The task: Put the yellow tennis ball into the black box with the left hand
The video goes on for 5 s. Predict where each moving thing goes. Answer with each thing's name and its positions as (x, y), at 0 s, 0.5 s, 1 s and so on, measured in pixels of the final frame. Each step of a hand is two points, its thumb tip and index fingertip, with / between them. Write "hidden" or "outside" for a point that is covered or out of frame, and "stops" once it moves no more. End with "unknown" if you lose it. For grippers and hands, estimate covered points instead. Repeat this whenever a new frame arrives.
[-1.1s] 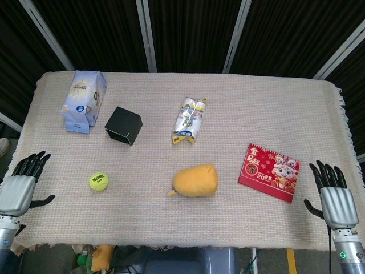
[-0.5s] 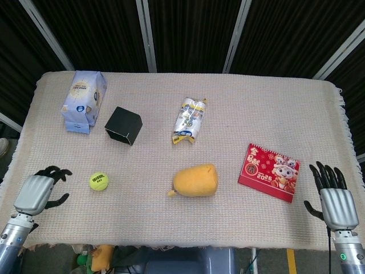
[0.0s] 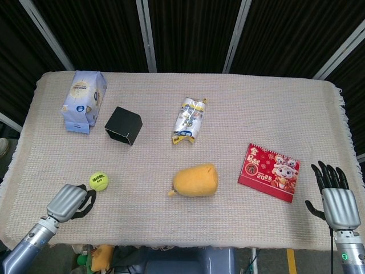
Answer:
yellow tennis ball: (99, 182) (99, 182) (99, 182) (100, 179) (103, 175) (105, 169) (107, 160) (105, 154) (105, 149) (110, 142) (114, 136)
left robot hand: (91, 205)/(93, 200) (98, 212)/(100, 208) (96, 210)/(100, 205) (102, 205)/(107, 199) (104, 199)/(109, 193) (106, 193)/(111, 185) (108, 185)/(114, 176) (106, 178)/(112, 170) (107, 171)/(111, 165) (110, 164)/(113, 158) (113, 159)/(118, 152)

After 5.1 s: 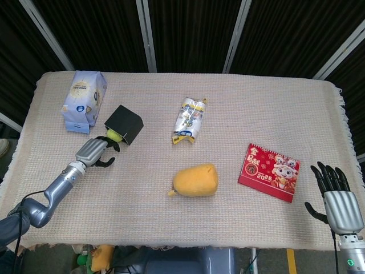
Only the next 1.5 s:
left robot hand: (114, 158)/(119, 151) (111, 160)/(120, 143) (97, 173)/(103, 143) (58, 197)/(52, 157)

